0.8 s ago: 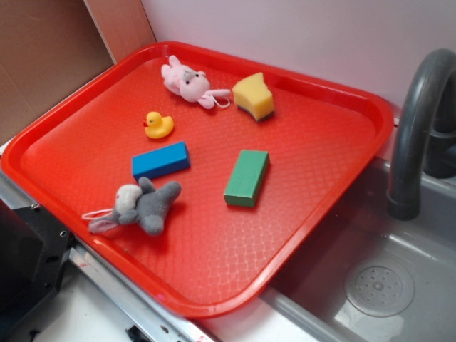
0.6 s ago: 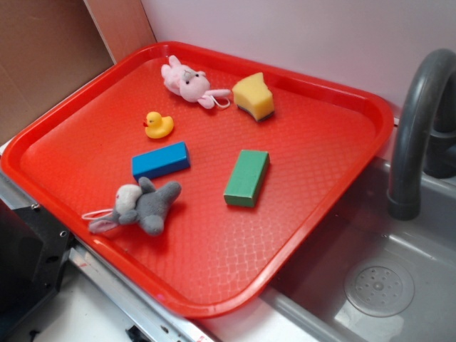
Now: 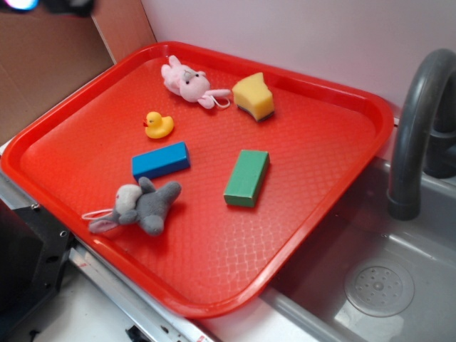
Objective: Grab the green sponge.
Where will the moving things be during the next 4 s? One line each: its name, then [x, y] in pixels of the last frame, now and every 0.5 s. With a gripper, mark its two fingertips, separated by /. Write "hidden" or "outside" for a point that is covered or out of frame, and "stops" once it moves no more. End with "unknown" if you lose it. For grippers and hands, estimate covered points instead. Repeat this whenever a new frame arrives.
yellow sponge with green scouring pad: [254, 97] [254, 97] [254, 97] [254, 96] [255, 95] [256, 94] [254, 90] [214, 54] [174, 17]
robot's right gripper: [32, 9]/[77, 14] [135, 29]/[203, 19] [209, 60]/[271, 47] [236, 79]/[292, 65] [247, 98]/[300, 89] [242, 97]/[292, 87] [245, 88]/[271, 82] [240, 85]/[256, 86] [181, 33]/[194, 37]

